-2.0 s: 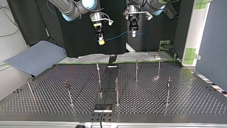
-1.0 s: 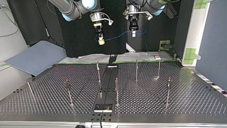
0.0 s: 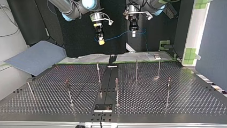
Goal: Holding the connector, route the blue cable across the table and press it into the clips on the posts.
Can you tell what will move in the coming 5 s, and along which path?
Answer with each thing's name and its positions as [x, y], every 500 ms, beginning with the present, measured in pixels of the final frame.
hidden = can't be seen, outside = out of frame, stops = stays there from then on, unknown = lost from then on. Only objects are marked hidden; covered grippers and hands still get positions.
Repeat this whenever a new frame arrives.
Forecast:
blue cable with connector: [129, 32] [129, 32] [129, 32] [129, 32] [129, 32] [129, 31] [129, 31] [129, 31] [129, 30] [130, 31] [133, 35]
robot's left gripper: [134, 36] [134, 36] [134, 36] [134, 36] [134, 36] [134, 35] [135, 35] [135, 35] [134, 35] [137, 38] [146, 41]
robot's right gripper: [102, 42] [102, 42] [102, 42] [102, 42] [102, 42] [102, 42] [102, 42] [103, 41] [102, 34] [105, 43] [111, 52]

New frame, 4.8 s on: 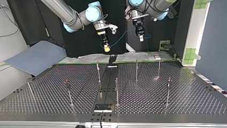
blue cable with connector: [131, 33] [135, 38] [142, 41] [148, 44] [149, 48] [149, 52] [149, 54] [150, 57] [150, 58] [153, 61] [158, 63]
robot's left gripper: [142, 41] [150, 44] [158, 46] [168, 52] [164, 54] [161, 57] [159, 59] [161, 62] [162, 63] [169, 65] [182, 75]
robot's right gripper: [108, 49] [114, 55] [119, 58] [123, 60] [126, 65] [128, 68] [128, 68] [127, 69] [127, 71] [130, 72] [134, 74]

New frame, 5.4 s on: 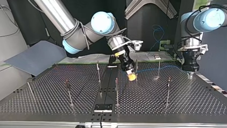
blue cable with connector: [164, 64] [165, 66] [164, 69] [163, 73] [162, 76] [163, 76] [165, 75] [164, 75] [162, 74] stops
robot's left gripper: [192, 78] [189, 85] [187, 87] [186, 92] [185, 95] [183, 92] [185, 89] [183, 83] [178, 72] [170, 68] [164, 69]
robot's right gripper: [133, 76] [133, 77] [129, 80] [129, 81] [126, 85] [126, 87] [129, 81] [130, 80] [129, 80] [130, 82] [129, 84]

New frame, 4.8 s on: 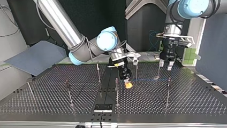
blue cable with connector: [162, 76] [162, 76] [162, 76] [162, 77] [161, 76] [161, 73] [159, 66] [157, 63] [157, 64] stops
robot's left gripper: [166, 68] [164, 73] [162, 81] [159, 84] [158, 84] [157, 78] [153, 69] [148, 59] [146, 57] [146, 57] [145, 62]
robot's right gripper: [129, 83] [129, 84] [129, 84] [129, 84] [129, 84] [129, 82] [127, 74] [124, 66] [122, 58] [119, 58] [117, 61]

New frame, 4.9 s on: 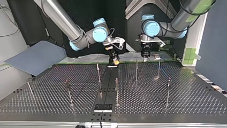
blue cable with connector: [157, 65] [156, 67] [156, 69] [156, 71] [155, 71] [155, 70] [155, 68] [153, 66] [152, 66] [152, 67] [151, 68]
robot's left gripper: [145, 61] [146, 65] [148, 71] [150, 76] [151, 75] [149, 71] [147, 66] [142, 58] [136, 56] [127, 59] [128, 62]
robot's right gripper: [117, 61] [115, 64] [112, 67] [109, 71] [109, 71] [110, 71] [110, 70] [111, 68] [111, 67] [110, 66] [109, 67]

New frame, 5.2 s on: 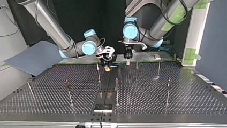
blue cable with connector: [151, 68] [151, 68] [151, 69] [151, 69] [151, 69] [151, 70] [151, 70] [151, 73] [151, 75] [150, 77] [149, 79]
robot's left gripper: [128, 62] [127, 65] [125, 71] [125, 70] [127, 70] [127, 70] [127, 70] [130, 73] [131, 79] [130, 81] [131, 86]
robot's right gripper: [109, 67] [108, 68] [108, 68] [108, 68] [108, 71] [105, 73] [103, 73] [98, 77] [96, 78] [94, 79] [94, 82]

